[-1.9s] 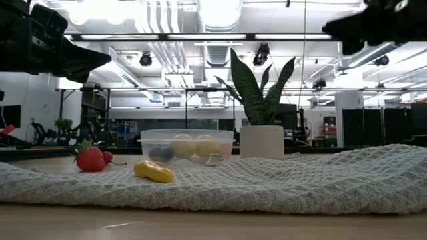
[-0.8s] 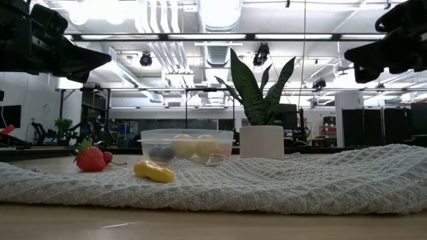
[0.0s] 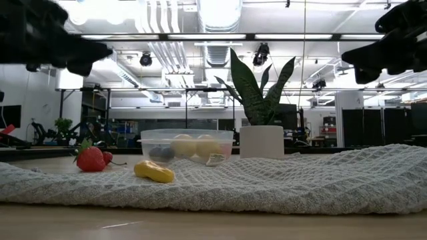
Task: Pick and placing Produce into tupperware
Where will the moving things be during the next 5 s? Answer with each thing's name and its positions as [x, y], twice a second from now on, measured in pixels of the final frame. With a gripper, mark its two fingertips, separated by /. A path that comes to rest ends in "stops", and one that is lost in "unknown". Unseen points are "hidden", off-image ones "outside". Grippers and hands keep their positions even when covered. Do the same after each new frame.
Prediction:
yellow toy peanut: [154, 171] [154, 171] [154, 171] [154, 171] [154, 171] [154, 171] [154, 171] [154, 171] [154, 171] [155, 171] [161, 166]
robot's left gripper: [110, 55]/[106, 53] [125, 22]/[117, 17] [159, 43]/[148, 41] [160, 65]/[137, 65] [165, 89]/[138, 90] [164, 125]/[132, 128] [163, 156]/[131, 162] [168, 161]/[136, 168] [168, 171]/[138, 178] [169, 169]/[142, 175] [156, 171]/[152, 172]
robot's right gripper: [342, 58]/[342, 58] [334, 61]/[334, 61] stops

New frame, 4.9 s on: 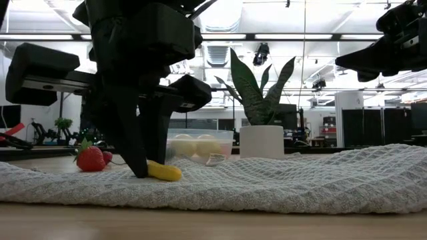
yellow toy peanut: [161, 171] [164, 147] [186, 100] [189, 102] [184, 123] hidden hidden hidden hidden hidden hidden
robot's left gripper: [159, 172]/[150, 174] [158, 150]/[157, 150] [181, 87]/[181, 87] [186, 101]/[185, 101] [174, 134]/[174, 134] [171, 145]/[171, 145] [172, 144]/[169, 146] [161, 112]/[157, 114] [131, 102]/[126, 103] [113, 131]/[102, 133] [118, 146]/[103, 150]

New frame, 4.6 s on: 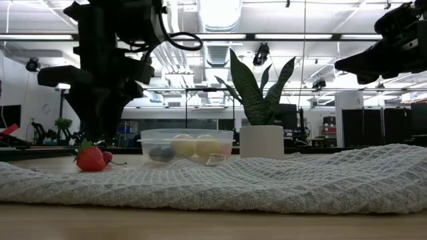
dark red cherry: [106, 158] [106, 158] [106, 158] [106, 158] [106, 158] [106, 158] [108, 155] [114, 137] [134, 108] [163, 106] [164, 126]
robot's left gripper: [115, 133]/[102, 136] [116, 151]/[100, 156] [114, 158]/[97, 164] [115, 158]/[99, 164] [117, 157]/[101, 163] [117, 157]/[105, 162] [117, 156]/[114, 158] [112, 139]/[109, 139] [130, 111]/[127, 111] [172, 105]/[170, 106] [160, 129]/[158, 130]

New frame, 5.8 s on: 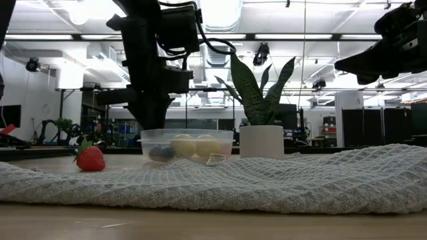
robot's left gripper: [159, 132]/[156, 134] [162, 130]/[155, 134] [143, 106]/[136, 109] [114, 98]/[104, 101] [93, 113]/[80, 117] [86, 140]/[72, 145] [86, 150]/[72, 156] [90, 150]/[75, 156] [90, 151]/[77, 156] [83, 154]/[83, 154] [80, 155]/[80, 155]

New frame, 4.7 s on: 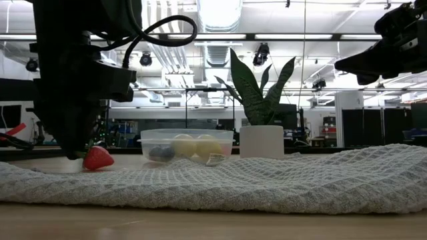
red strawberry: [96, 157] [95, 156] [91, 151] [109, 124] [127, 113] [145, 111] [164, 108] [171, 113] [170, 126] [171, 130] [171, 131]
robot's left gripper: [80, 155]/[80, 155] [80, 155]/[80, 155] [79, 145]/[79, 145] [98, 120]/[98, 120] [114, 110]/[114, 110] [136, 98]/[136, 98] [151, 100]/[151, 100] [160, 107]/[160, 107] [160, 118]/[160, 118] [159, 124]/[159, 124] [160, 124]/[160, 124]

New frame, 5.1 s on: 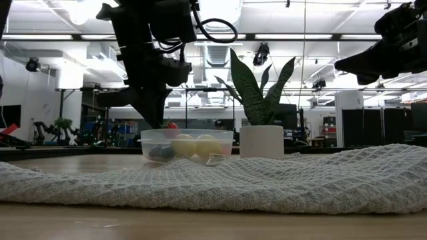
red strawberry: [171, 131] [171, 131] [169, 144] stops
robot's left gripper: [160, 124]/[160, 124] [159, 125]/[159, 125] [164, 122]/[157, 127] [172, 83]/[166, 88] [194, 43]/[191, 46] [194, 87]/[192, 90] [206, 113]/[203, 116] [210, 119]/[206, 122] [211, 128]/[207, 130] [214, 134]/[209, 136] [214, 129]/[209, 131]

